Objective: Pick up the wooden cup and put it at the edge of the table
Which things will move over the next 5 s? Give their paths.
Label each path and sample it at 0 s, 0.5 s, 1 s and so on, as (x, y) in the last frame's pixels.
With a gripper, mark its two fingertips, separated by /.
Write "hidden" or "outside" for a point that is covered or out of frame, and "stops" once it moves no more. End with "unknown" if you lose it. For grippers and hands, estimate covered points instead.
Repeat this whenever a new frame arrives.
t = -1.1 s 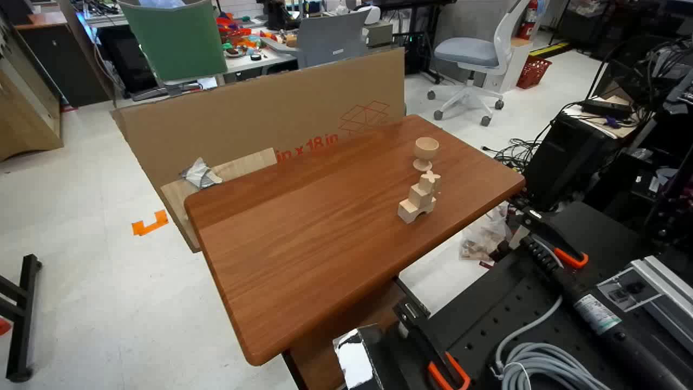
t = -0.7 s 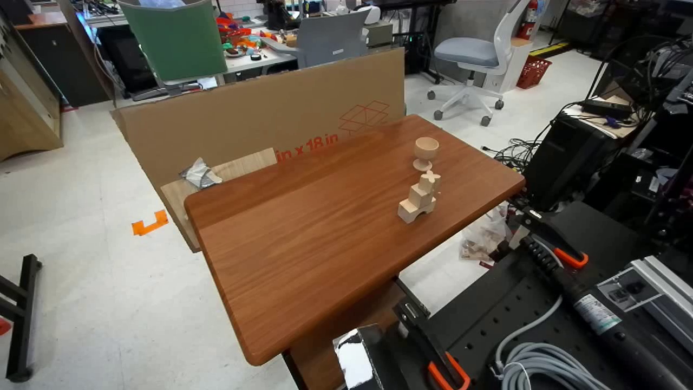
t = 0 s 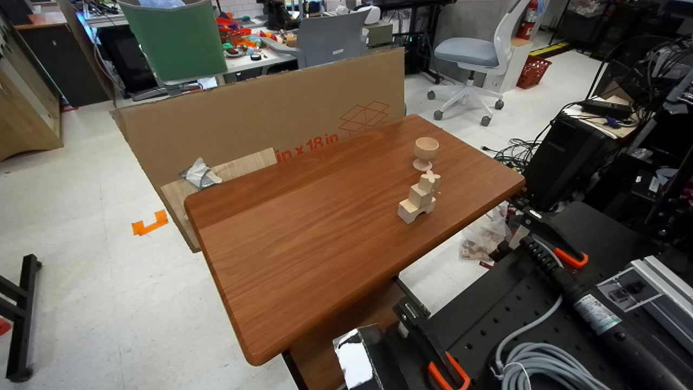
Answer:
wooden cup: (426, 154) (426, 154) (426, 154) (426, 154) (426, 154) (426, 154) (426, 154) (426, 154) (423, 149) (415, 133) (406, 117)
gripper: outside outside outside (490, 12)/(441, 23) (484, 62)/(440, 74) (458, 104)/(419, 116) (444, 118)/(407, 131) (447, 132)/(411, 146) (444, 141)/(409, 155) (432, 146)/(412, 154) (419, 114)/(397, 119)

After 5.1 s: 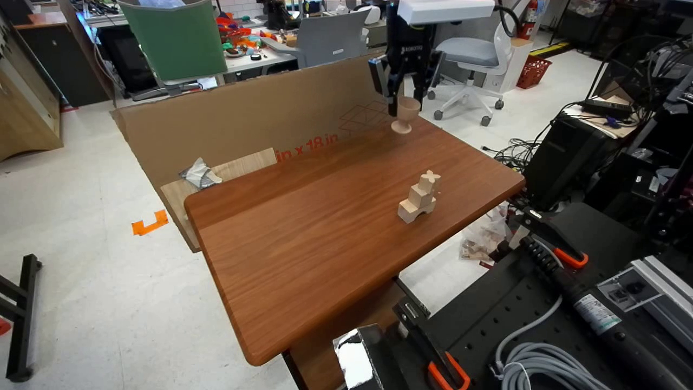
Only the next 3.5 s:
wooden cup: (405, 115) (383, 135) (383, 166) (378, 185) (372, 204) (369, 217) stops
gripper: (416, 110)/(395, 115) (395, 129)/(371, 137) (395, 155)/(371, 167) (393, 185)/(370, 201) (385, 201)/(363, 217) (378, 201)/(352, 220) (375, 172)/(333, 198) (419, 98)/(369, 109)

